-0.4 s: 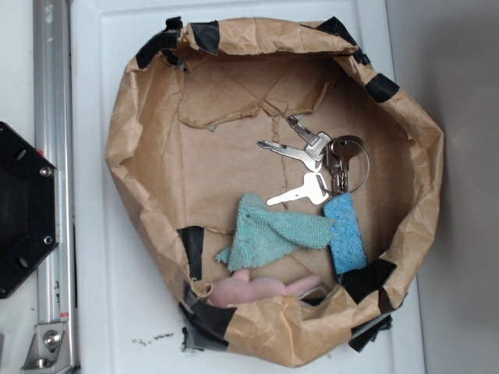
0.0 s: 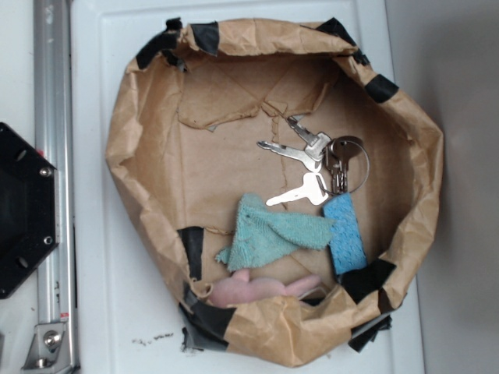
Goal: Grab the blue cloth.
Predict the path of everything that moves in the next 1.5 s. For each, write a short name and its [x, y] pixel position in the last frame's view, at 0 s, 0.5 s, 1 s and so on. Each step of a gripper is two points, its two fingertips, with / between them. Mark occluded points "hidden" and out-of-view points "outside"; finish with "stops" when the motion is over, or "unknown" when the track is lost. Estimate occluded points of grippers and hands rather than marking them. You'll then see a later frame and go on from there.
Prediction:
black robot gripper: outside [160, 199]/[246, 176] [209, 201]/[290, 188] [237, 223]/[307, 210]

